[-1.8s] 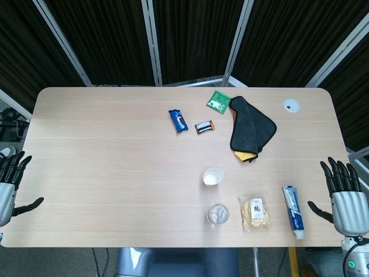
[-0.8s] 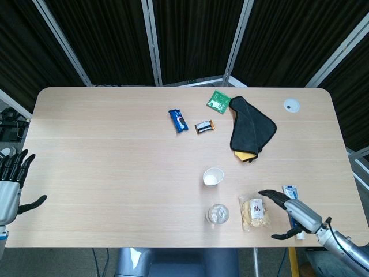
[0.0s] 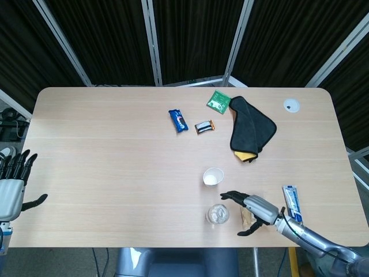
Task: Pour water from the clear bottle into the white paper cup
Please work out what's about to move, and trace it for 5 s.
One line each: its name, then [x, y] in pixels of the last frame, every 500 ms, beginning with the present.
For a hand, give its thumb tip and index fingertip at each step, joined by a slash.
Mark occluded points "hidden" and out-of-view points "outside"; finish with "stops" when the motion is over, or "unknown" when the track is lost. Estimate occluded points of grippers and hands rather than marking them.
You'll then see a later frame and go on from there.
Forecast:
clear plastic bottle: [217, 215] [217, 215] [217, 215] [219, 215] [233, 205] [255, 182] [262, 170] [255, 164] [254, 161] [254, 159] [255, 157]
right robot hand: [238, 234]/[220, 195] [225, 233]/[208, 194] [217, 231]/[202, 193] [214, 228]/[207, 208] [224, 217]/[220, 200] [249, 193]/[246, 174] [259, 179]/[257, 160] [255, 174]/[252, 155] [253, 170]/[248, 152] [252, 168]/[247, 149] [252, 168]/[246, 149]

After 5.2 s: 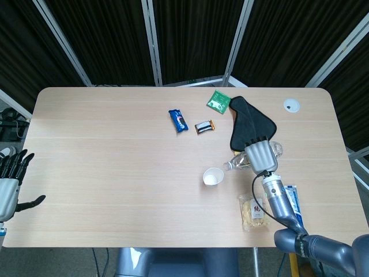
clear plastic bottle: [255, 157] [255, 156] [256, 156] [255, 157] [250, 162] [243, 178] [225, 209] [212, 214] [209, 216] [213, 215] [217, 214]
right robot hand: [252, 167]/[246, 148] [252, 167]/[246, 148] [252, 167]/[246, 148] [252, 167]/[246, 148] [248, 172]/[242, 153] [235, 189]/[232, 169] [219, 222]/[214, 204] [208, 227]/[202, 209] [205, 229]/[197, 211] [211, 229]/[198, 204] [221, 227]/[205, 192]

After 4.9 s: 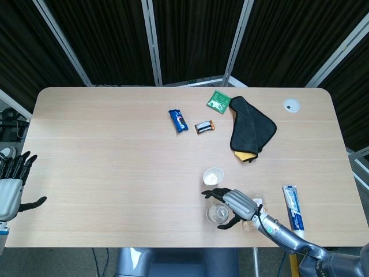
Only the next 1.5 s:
right robot hand: [217, 227]/[201, 193] [236, 223]/[221, 186] [283, 200]/[278, 160] [302, 200]/[312, 158]

